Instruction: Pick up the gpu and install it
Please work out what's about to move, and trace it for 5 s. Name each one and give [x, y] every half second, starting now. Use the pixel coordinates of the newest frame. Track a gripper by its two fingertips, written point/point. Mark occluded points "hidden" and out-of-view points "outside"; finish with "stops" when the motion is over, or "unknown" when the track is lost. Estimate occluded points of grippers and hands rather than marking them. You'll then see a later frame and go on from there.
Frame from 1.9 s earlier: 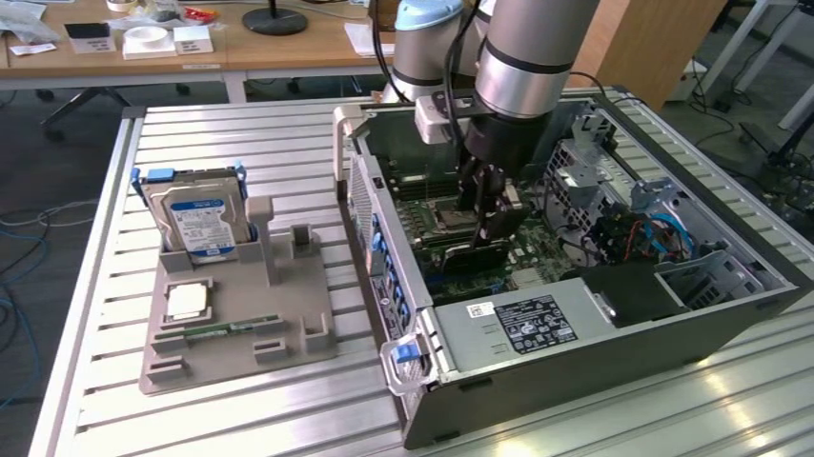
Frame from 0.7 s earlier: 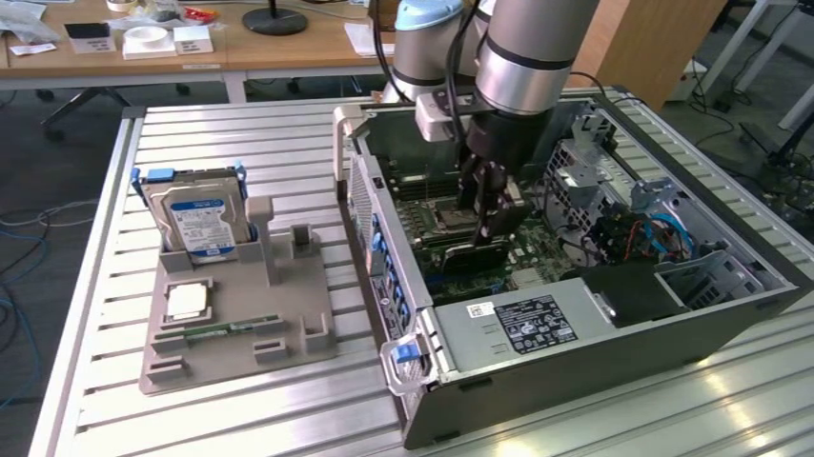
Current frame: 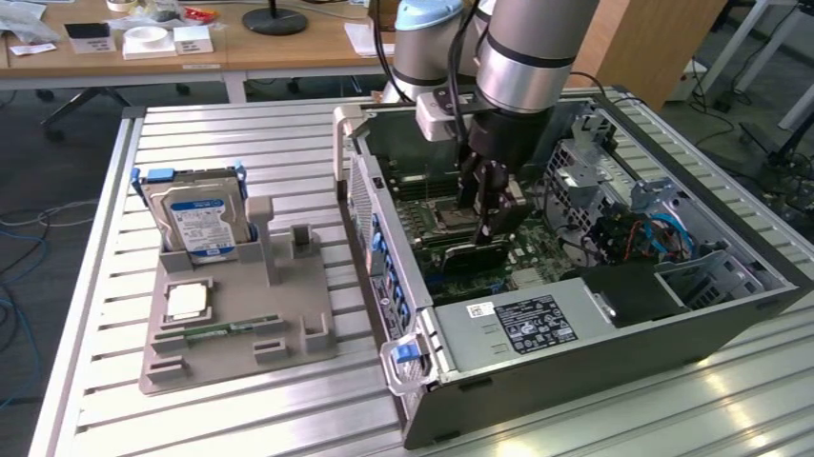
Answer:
robot gripper: [477, 244]/[460, 211] [477, 244]/[460, 211] [477, 244]/[460, 211] [477, 243]/[461, 211] [476, 242]/[462, 213] [473, 234]/[465, 219] stops

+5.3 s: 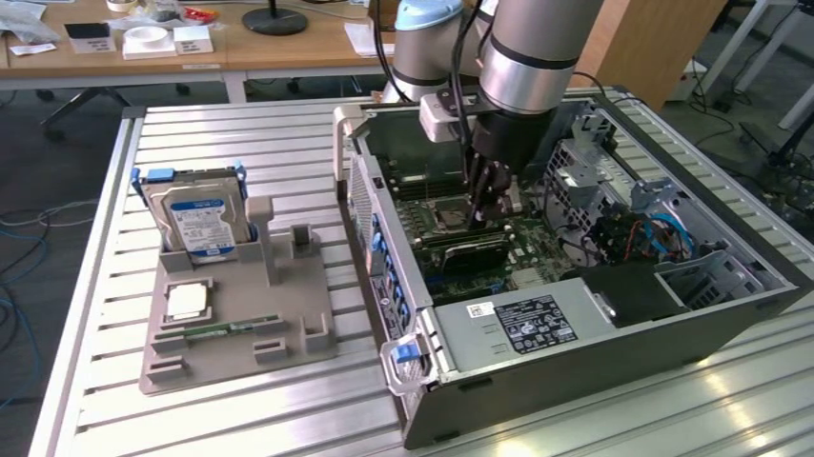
robot gripper: [472, 228]/[469, 223] [470, 230]/[467, 225] [468, 232]/[466, 227] [467, 234]/[465, 229] [467, 235]/[464, 230] [467, 236]/[464, 231] [466, 237]/[463, 232] stops

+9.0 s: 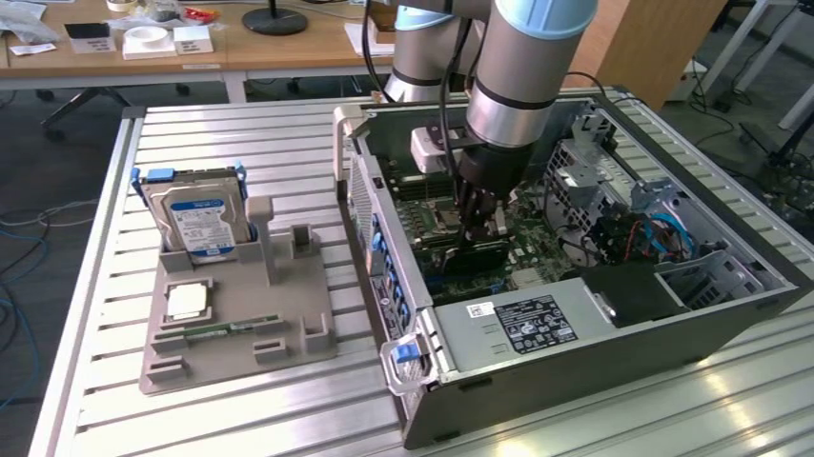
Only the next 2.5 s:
robot gripper: [462, 249]/[459, 244] [462, 248]/[459, 242] [462, 246]/[459, 241] [462, 245]/[459, 240] [463, 239]/[460, 234] [464, 232]/[462, 227]

